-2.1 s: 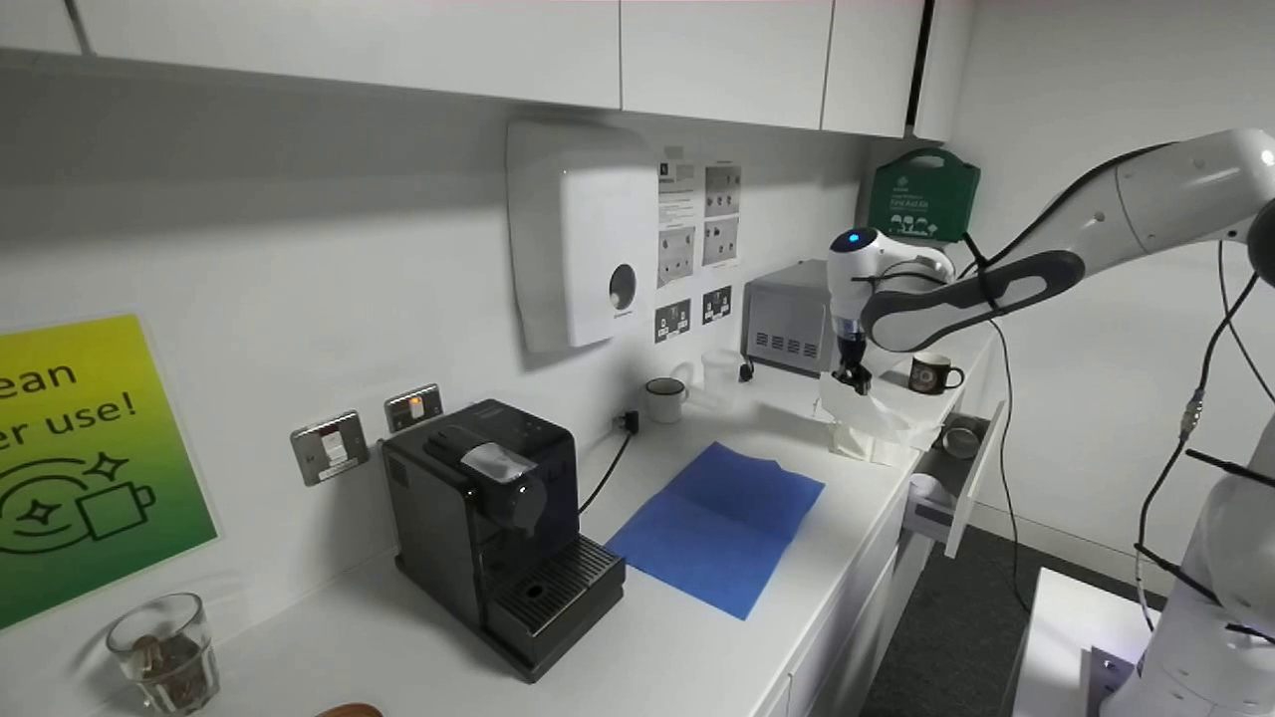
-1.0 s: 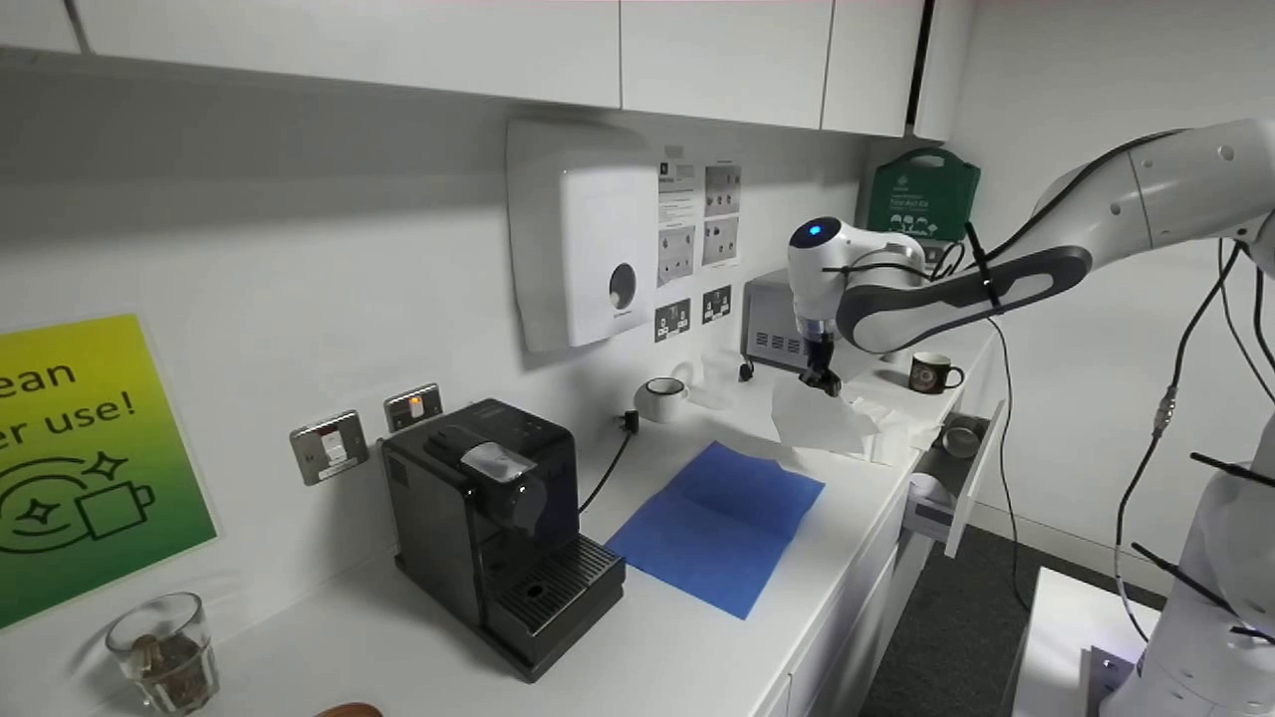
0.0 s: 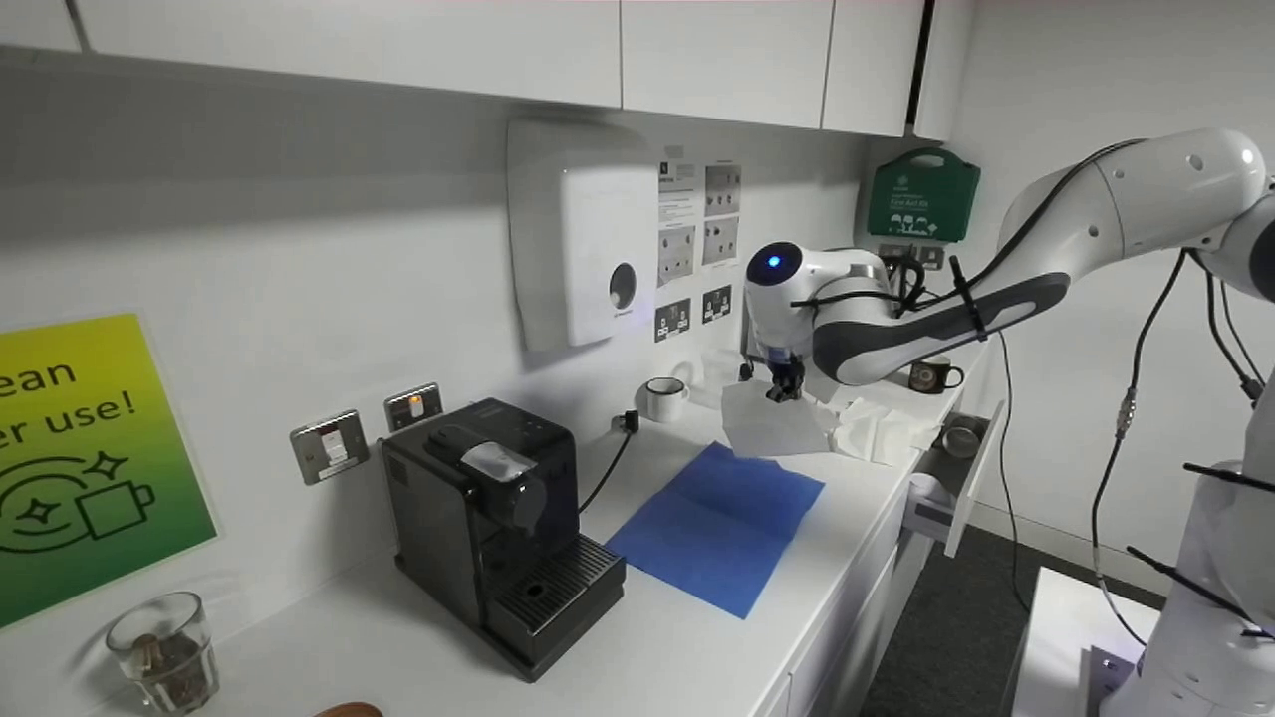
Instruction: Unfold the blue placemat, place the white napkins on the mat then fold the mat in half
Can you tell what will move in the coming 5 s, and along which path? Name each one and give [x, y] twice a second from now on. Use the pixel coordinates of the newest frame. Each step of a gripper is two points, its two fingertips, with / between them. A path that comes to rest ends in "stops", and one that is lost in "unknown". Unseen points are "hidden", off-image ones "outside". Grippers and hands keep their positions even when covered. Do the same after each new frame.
white napkin: [777, 422] [773, 416] [769, 411] [774, 396] [773, 396] [763, 414] [755, 431] [751, 445] [752, 458] [755, 469] [756, 474]
gripper: [794, 394]/[794, 395] [788, 392]/[788, 392] [787, 381]/[787, 382] [797, 360]/[796, 360] [795, 364]/[795, 365] [780, 384]/[780, 385] [764, 409]/[764, 410] [760, 424]/[760, 425] [766, 445]/[766, 446] [768, 469]/[768, 469] [775, 461]/[769, 483]

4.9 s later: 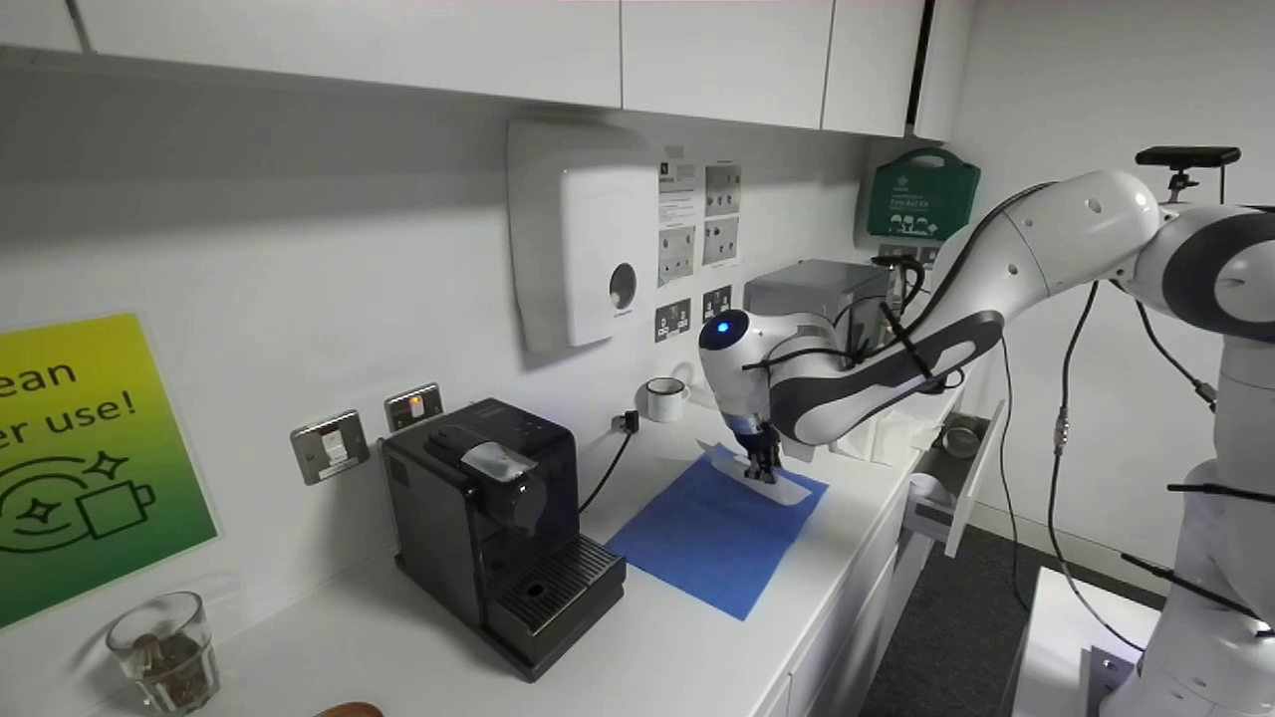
gripper: [774, 465]/[770, 480] [775, 451]/[763, 487] [780, 422]/[763, 454] [800, 399]/[780, 419] [821, 413]/[805, 434] [843, 425]/[829, 447] [850, 420]/[831, 439] [855, 431]/[833, 449] [864, 433]/[840, 454] [868, 431]/[844, 454] [874, 434]/[850, 458]

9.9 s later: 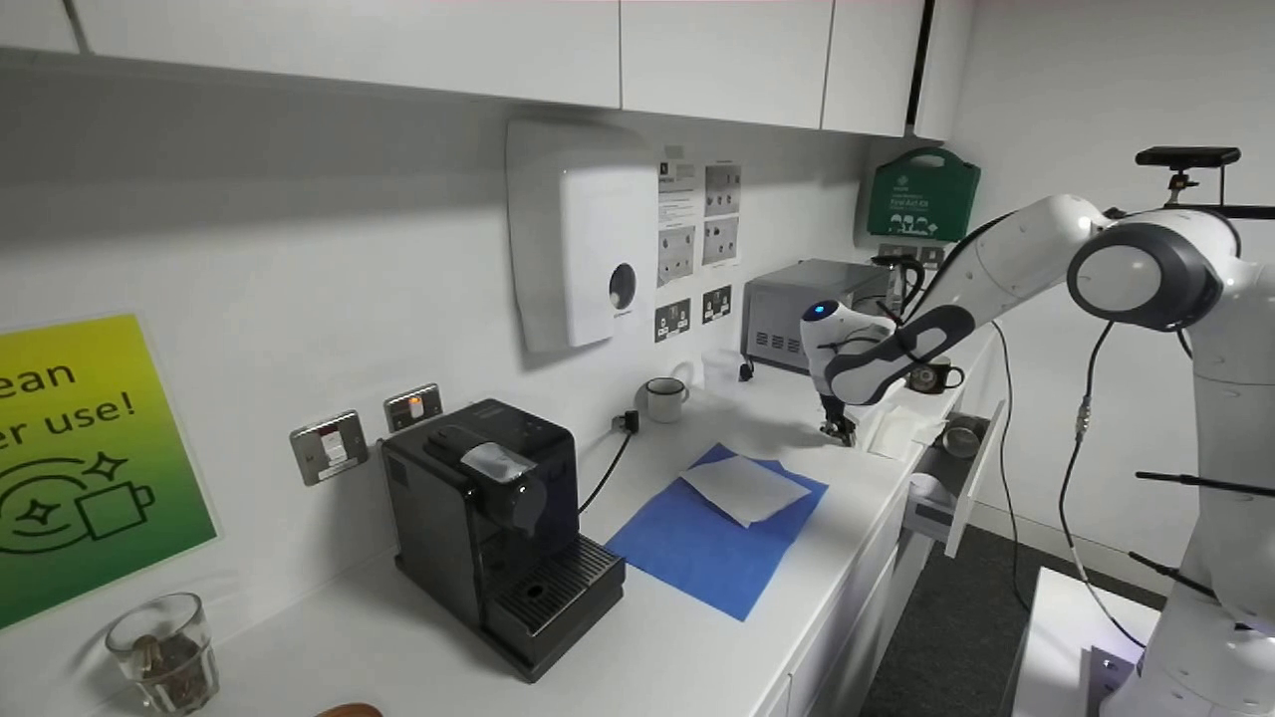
white napkin: [869, 430] [859, 425] [840, 426] [820, 428] [807, 429] [793, 430] [778, 433] [767, 442] [759, 455] [756, 472] [752, 477]
gripper: [850, 442]/[850, 442] [850, 431]/[850, 432] [844, 414]/[844, 414] [832, 413]/[831, 413] [814, 415]/[814, 415] [797, 413]/[797, 413] [779, 415]/[779, 415] [770, 426]/[769, 427] [764, 440]/[763, 440] [747, 448]/[747, 448] [737, 451]/[737, 452]

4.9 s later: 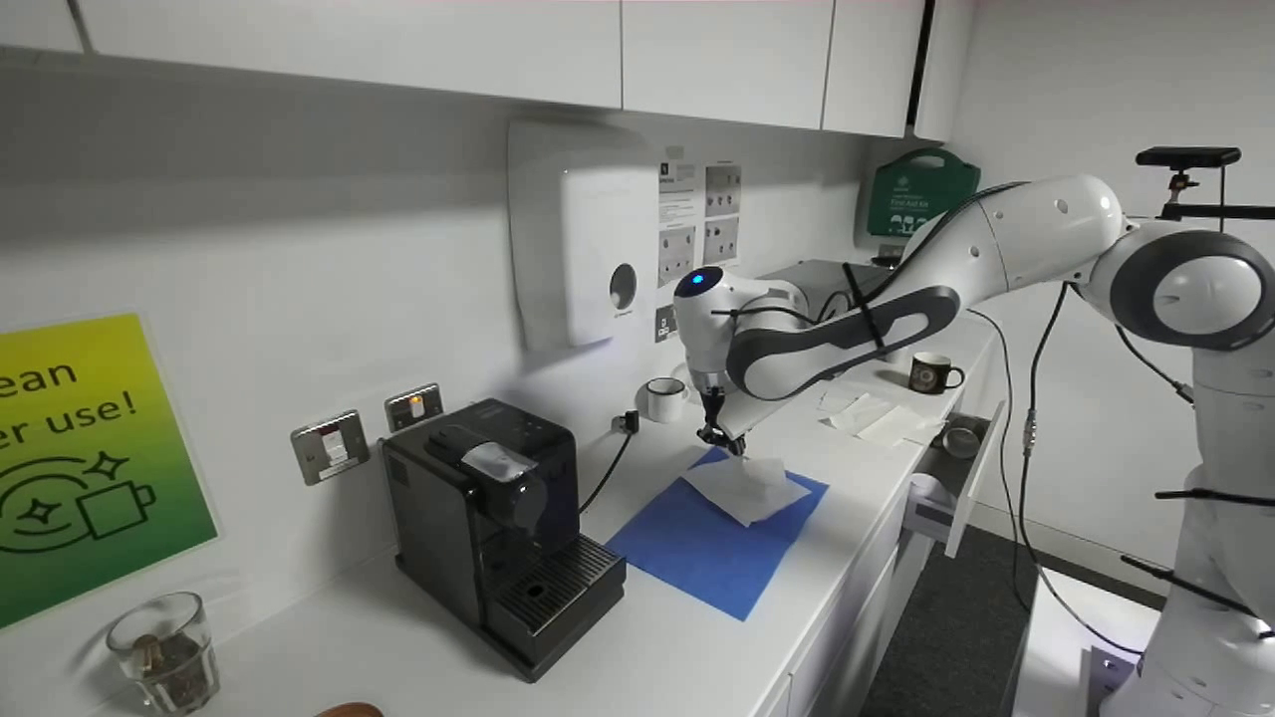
gripper: [738, 451]/[737, 451] [748, 443]/[730, 456] [765, 414]/[730, 441] [792, 398]/[766, 426] [820, 396]/[806, 428] [836, 398]/[823, 429] [851, 397]/[836, 425] [856, 400]/[835, 425] stops

